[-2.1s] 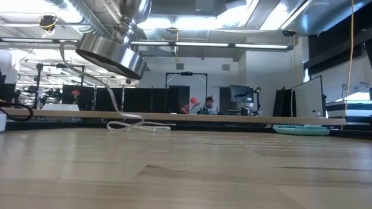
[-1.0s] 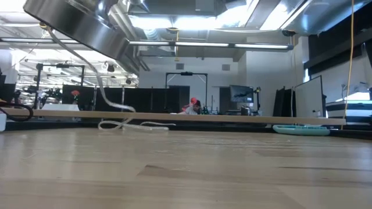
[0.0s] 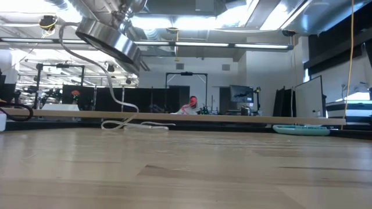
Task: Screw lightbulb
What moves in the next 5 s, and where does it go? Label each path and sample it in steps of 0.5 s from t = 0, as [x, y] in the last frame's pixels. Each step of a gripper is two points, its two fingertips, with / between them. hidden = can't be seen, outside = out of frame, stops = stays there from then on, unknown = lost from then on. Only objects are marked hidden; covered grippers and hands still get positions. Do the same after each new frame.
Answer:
silver metal lamp with cord: [116, 28] [116, 28] [110, 26] [90, 20] [97, 19] [102, 23] [105, 26] [105, 27] [103, 26] [105, 26] [108, 25]

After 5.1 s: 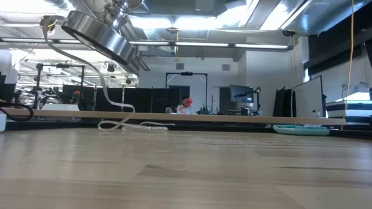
silver metal lamp with cord: [108, 25] [100, 25] [92, 25] [93, 26] [107, 25] [103, 26] [100, 24] [95, 20] [94, 18] [94, 21] [89, 23]

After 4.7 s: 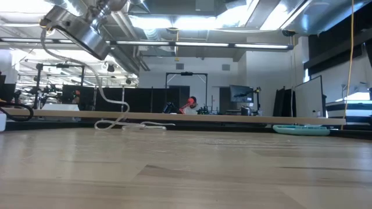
silver metal lamp with cord: [88, 22] [89, 24] [84, 21] [83, 19] [95, 22] [98, 22] [93, 21] [90, 20] [87, 19] [89, 21] [106, 30]

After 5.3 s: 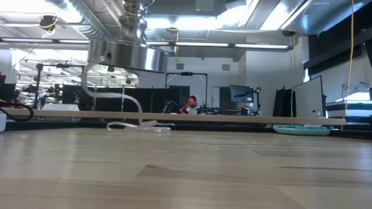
silver metal lamp with cord: [131, 39] [138, 58] [146, 77] [144, 80] [139, 78] [135, 75] stops
white lightbulb: hidden hidden [198, 16] [212, 37] [229, 63] [246, 90] [253, 117] [248, 121] [248, 121] [250, 120] [257, 118]
robot's left gripper: outside outside [167, 19]/[168, 14] [179, 39]/[181, 35] [157, 53]/[157, 47] [126, 52]/[123, 44] [117, 69]/[114, 64] [118, 55]/[115, 49] [101, 15]/[94, 6] [101, 22]/[91, 14] [99, 40]/[93, 31]
robot's right gripper: outside outside [194, 33]/[195, 40] [232, 64]/[230, 67] [242, 81]/[240, 82] [252, 107]/[250, 105] [267, 135]/[264, 131] [263, 111]/[257, 108] [263, 57]/[261, 66] [266, 35]/[262, 49] [290, 35]/[283, 54]

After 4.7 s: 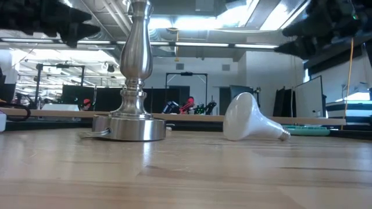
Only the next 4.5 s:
white lightbulb: [251, 120] [261, 117] [288, 117] [300, 117] [312, 117] [313, 117] [287, 117] [264, 117] [253, 119] [251, 120]
robot's left gripper: [100, 29]/[93, 21] [99, 47]/[92, 39] [102, 56]/[94, 47] stops
robot's right gripper: [279, 34]/[272, 51] [296, 38]/[287, 57] [296, 49]/[285, 66] stops

